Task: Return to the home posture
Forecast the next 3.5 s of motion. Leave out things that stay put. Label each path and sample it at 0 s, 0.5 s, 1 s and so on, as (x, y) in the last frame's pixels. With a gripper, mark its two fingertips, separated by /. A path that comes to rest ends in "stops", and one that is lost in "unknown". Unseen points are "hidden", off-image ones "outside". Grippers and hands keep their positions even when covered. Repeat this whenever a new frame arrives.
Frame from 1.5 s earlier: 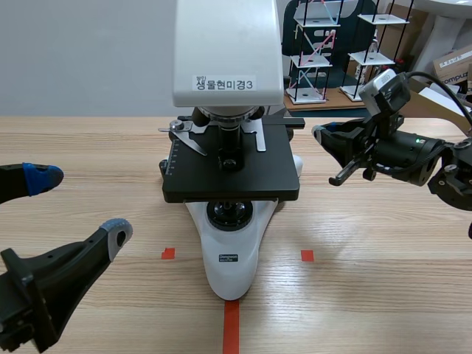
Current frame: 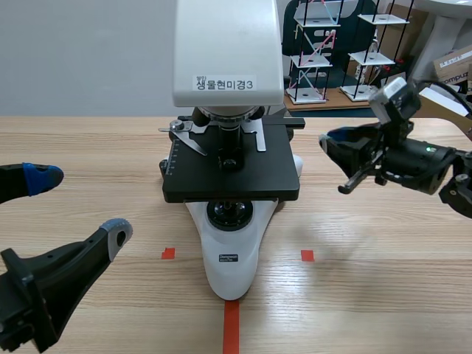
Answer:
right gripper: (327, 134)/(321, 138) (401, 145)/(364, 172) (416, 176)/(366, 226) (417, 180)/(365, 233) stops

